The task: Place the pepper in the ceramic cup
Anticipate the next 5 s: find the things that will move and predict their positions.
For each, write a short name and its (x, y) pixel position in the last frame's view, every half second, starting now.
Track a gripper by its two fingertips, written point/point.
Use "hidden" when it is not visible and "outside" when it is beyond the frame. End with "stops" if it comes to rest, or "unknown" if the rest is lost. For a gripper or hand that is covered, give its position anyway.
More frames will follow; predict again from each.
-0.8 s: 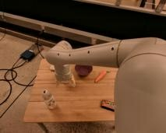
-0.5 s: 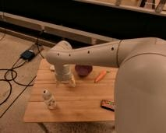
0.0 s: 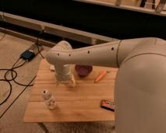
robot's right gripper: (59, 87)/(75, 86) (59, 87)/(75, 86) (59, 87)/(75, 86) (59, 87)/(75, 86) (59, 87)/(75, 86) (65, 83)/(80, 83) (75, 77)/(89, 79) (84, 73)/(98, 76) (90, 71)/(102, 76) (95, 72)/(106, 77) (97, 72)/(109, 77)

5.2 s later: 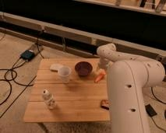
orange pepper: (101, 76) (101, 76) (99, 76) (101, 74) (98, 71) (90, 68) (80, 65) (71, 63) (66, 65) (65, 67) (65, 70)
robot's right gripper: (98, 72)/(109, 76) (98, 72)/(109, 76) (101, 73)/(104, 74) (102, 69)/(103, 69) (98, 64)/(99, 64) (87, 59)/(88, 59) (75, 55)/(76, 54) (68, 55)/(69, 55) (63, 57)/(64, 57) (59, 57)/(62, 56) (56, 60)/(66, 57)

